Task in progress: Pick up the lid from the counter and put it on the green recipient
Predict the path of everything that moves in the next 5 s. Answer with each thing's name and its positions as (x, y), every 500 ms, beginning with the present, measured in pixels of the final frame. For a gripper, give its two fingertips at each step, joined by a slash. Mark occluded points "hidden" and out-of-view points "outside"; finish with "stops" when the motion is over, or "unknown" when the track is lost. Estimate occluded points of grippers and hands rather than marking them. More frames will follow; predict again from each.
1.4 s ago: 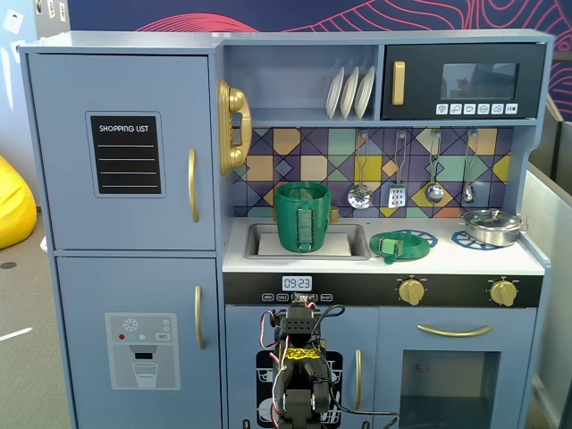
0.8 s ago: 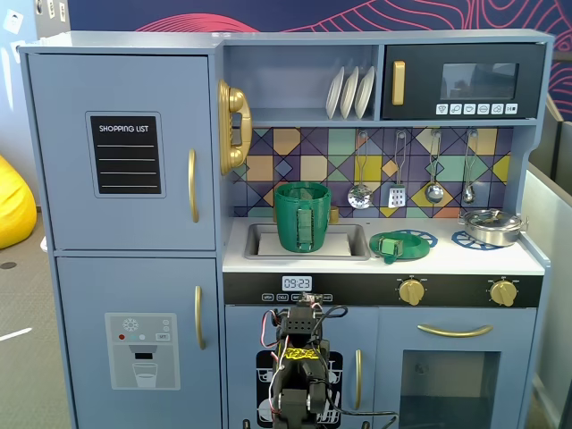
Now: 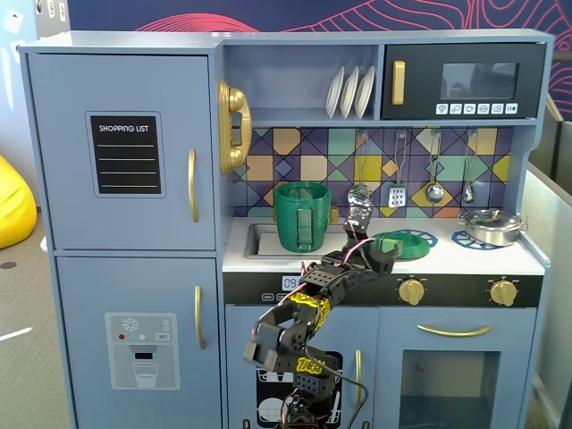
green round lid: (399, 246) (399, 246) (399, 246) (399, 239) (391, 197) (333, 176) (318, 183) (303, 189) stops
black robot gripper: (393, 251)/(372, 250) (395, 250)/(377, 249) (397, 248)/(383, 247) (399, 240)/(386, 238) (391, 198)/(378, 196) (340, 176)/(325, 176) (328, 181)/(312, 181) (316, 187)/(299, 187) (320, 180)/(297, 181) (322, 191)/(296, 192) (316, 271)/(300, 271)

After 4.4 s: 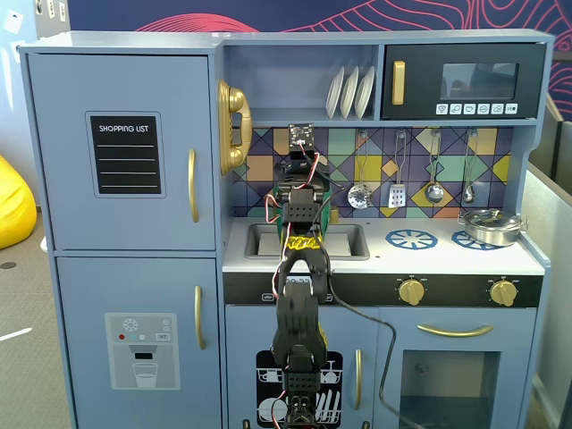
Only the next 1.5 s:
black robot gripper: (324, 175)/(295, 176) (317, 255)/(299, 256) (311, 322)/(302, 322) (307, 334)/(300, 334)

